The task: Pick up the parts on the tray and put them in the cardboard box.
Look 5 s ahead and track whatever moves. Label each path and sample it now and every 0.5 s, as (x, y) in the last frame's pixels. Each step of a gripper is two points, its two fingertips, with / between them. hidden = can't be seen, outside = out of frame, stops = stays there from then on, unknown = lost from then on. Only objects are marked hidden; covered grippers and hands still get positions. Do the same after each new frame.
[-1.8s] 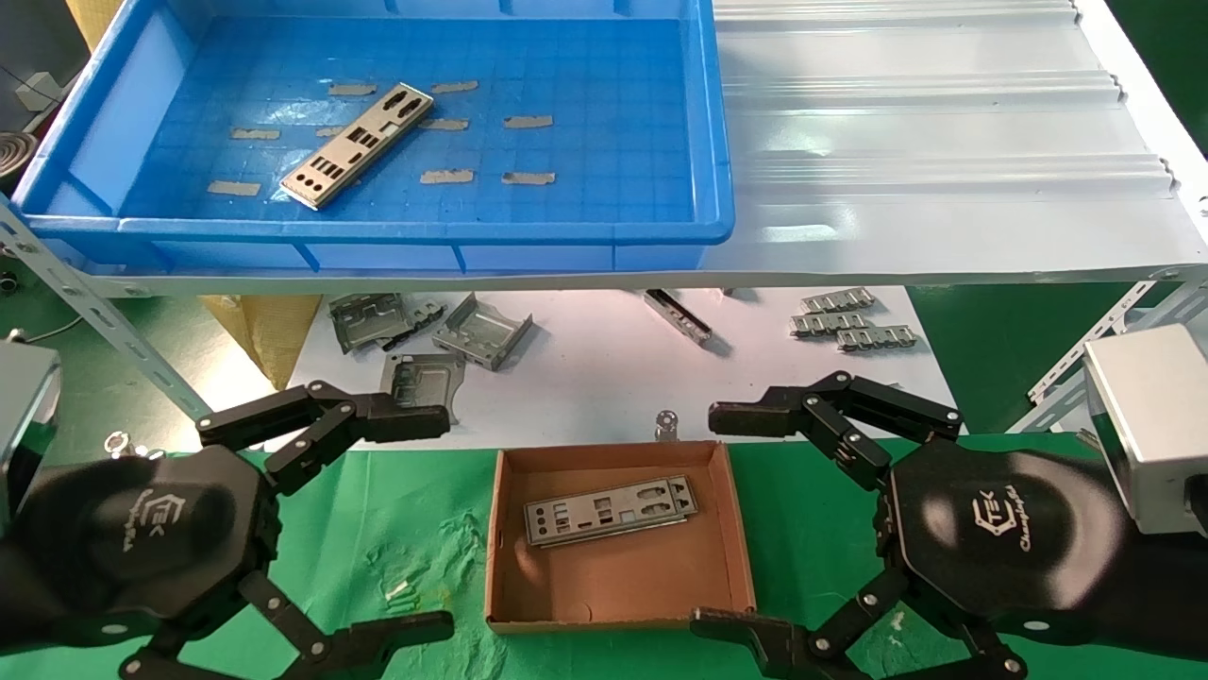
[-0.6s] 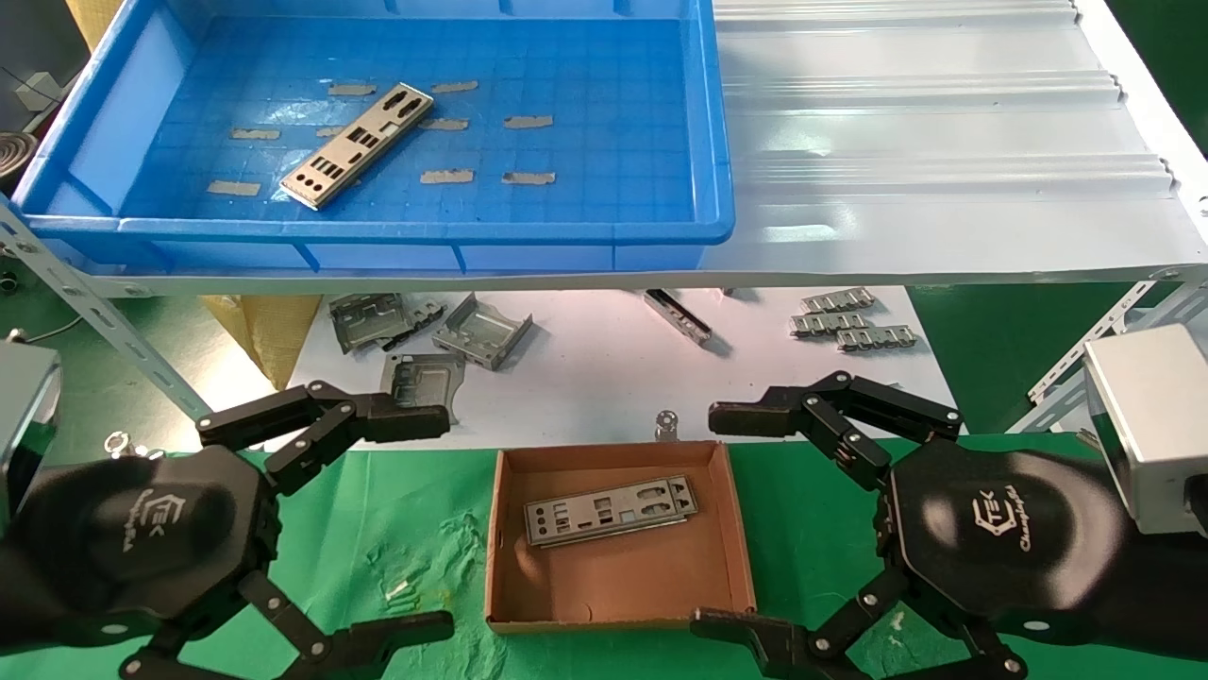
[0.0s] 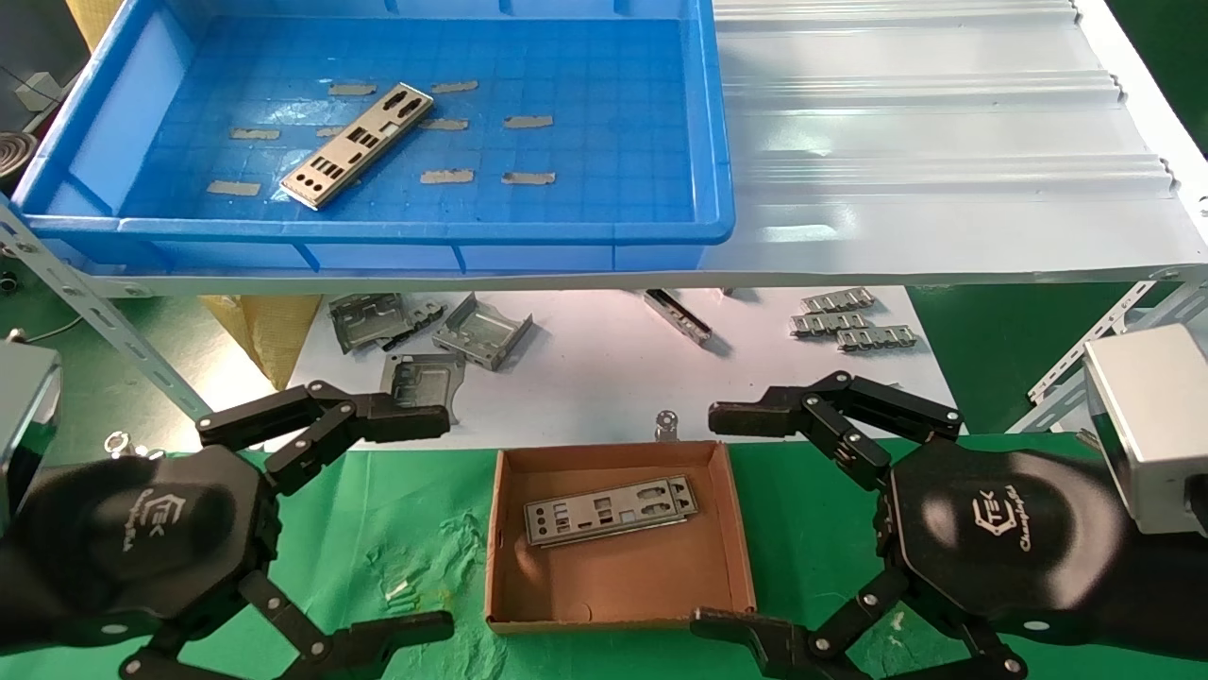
robot's left gripper: (426, 596)/(426, 430) (426, 596)/(426, 430) (426, 596)/(426, 430) (426, 596)/(426, 430) (426, 596)/(426, 430) (426, 596)/(426, 430) (426, 596)/(426, 430) (426, 596)/(426, 430) (426, 596)/(426, 430) (426, 596)/(426, 430) (436, 515)/(425, 370)
robot's right gripper: (704, 630)/(711, 422) (704, 630)/(711, 422) (704, 630)/(711, 422) (704, 630)/(711, 422) (704, 630)/(711, 422) (704, 630)/(711, 422) (704, 630)/(711, 422) (704, 630)/(711, 422) (698, 621)/(706, 427) (680, 583)/(687, 451) (669, 537)/(672, 486)

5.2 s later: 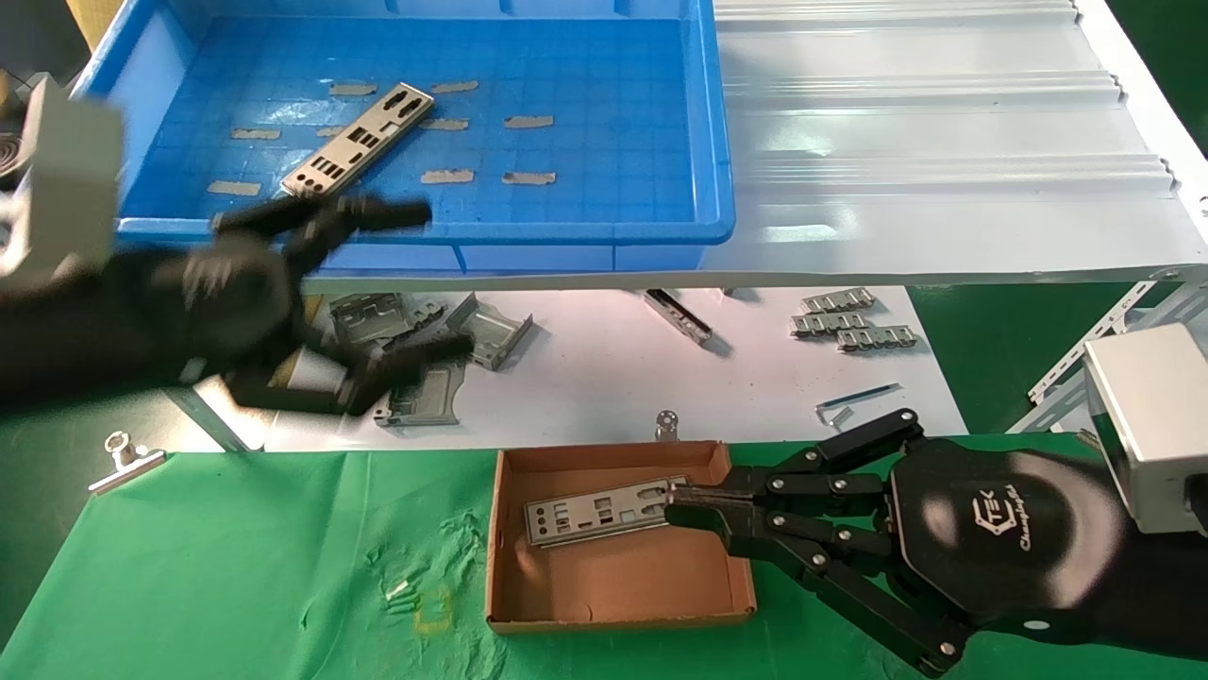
perforated metal I/O plate: (357, 145) (357, 145) (357, 145) (357, 145) (357, 145) (362, 132) (369, 115) (365, 110) stops
perforated metal I/O plate: (359, 147) (359, 147) (359, 147) (359, 147) (359, 147) (363, 134) (369, 118) (365, 113) stops
robot's left gripper: (452, 371)/(424, 259) (465, 107)/(409, 51) (438, 100)/(377, 59) (437, 129)/(379, 85) (422, 131)/(371, 90) (417, 107)/(384, 83) (416, 78)/(391, 62) (404, 62)/(377, 47) (400, 54)/(361, 33) (398, 78)/(342, 41) (387, 88)/(337, 57)
robot's right gripper: (668, 525)/(670, 497) (668, 516)/(669, 505) (668, 516)/(669, 505) (668, 518)/(669, 503) (670, 545)/(674, 480) (684, 593)/(692, 444) (701, 624)/(708, 425) stops

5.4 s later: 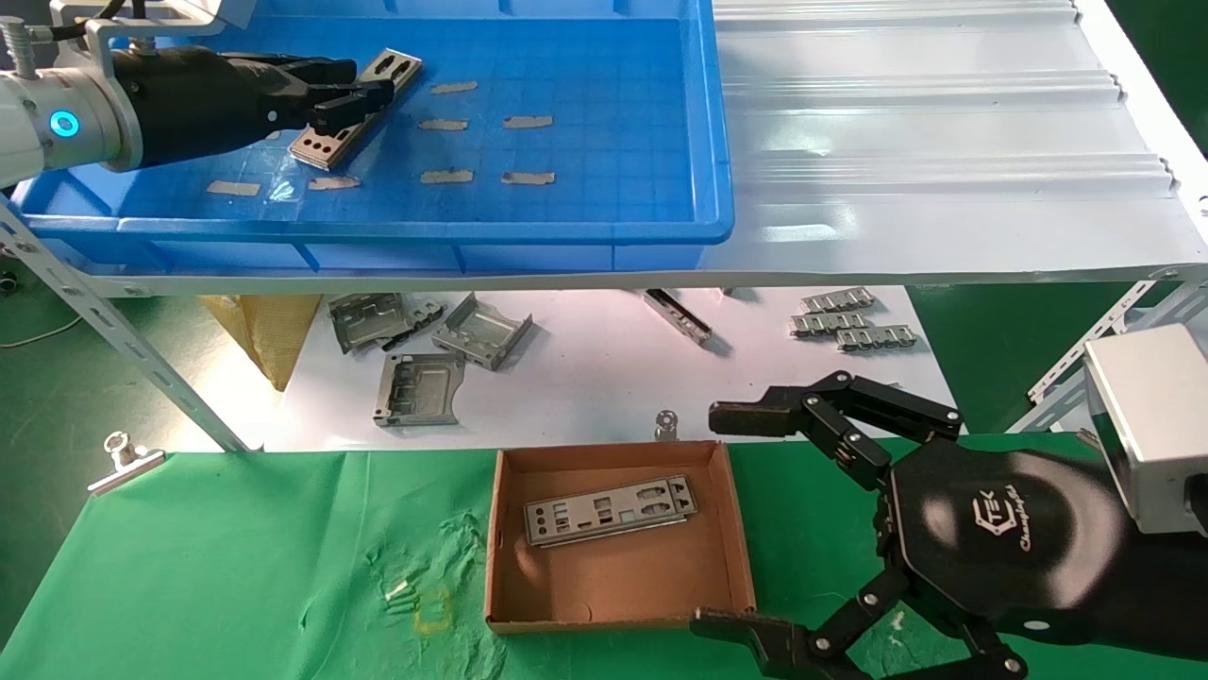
perforated metal I/O plate: (355, 108) (358, 56) (445, 77) (545, 325) (592, 490) (602, 501) stops
robot's left gripper: (382, 86)/(350, 67) (380, 49)/(356, 34) outside (550, 210)/(542, 172) (605, 469)/(603, 434) (626, 502)/(623, 472) (628, 506)/(625, 473) (641, 503)/(631, 443) (639, 501)/(621, 415) (609, 488)/(587, 394) (559, 477)/(537, 376)

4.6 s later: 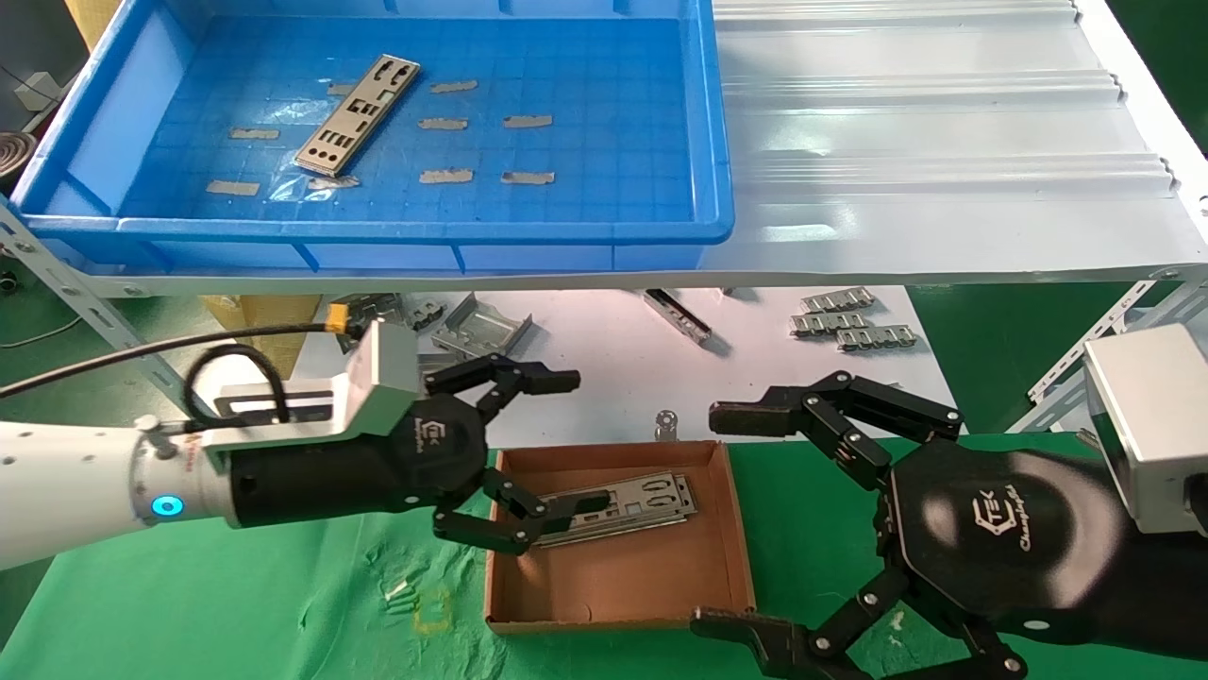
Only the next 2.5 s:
robot's left gripper: (600, 484)/(577, 389) (548, 478)/(526, 374) (490, 505)/(474, 382) (433, 583)/(431, 423) (420, 609)/(423, 437) (425, 600)/(426, 433)

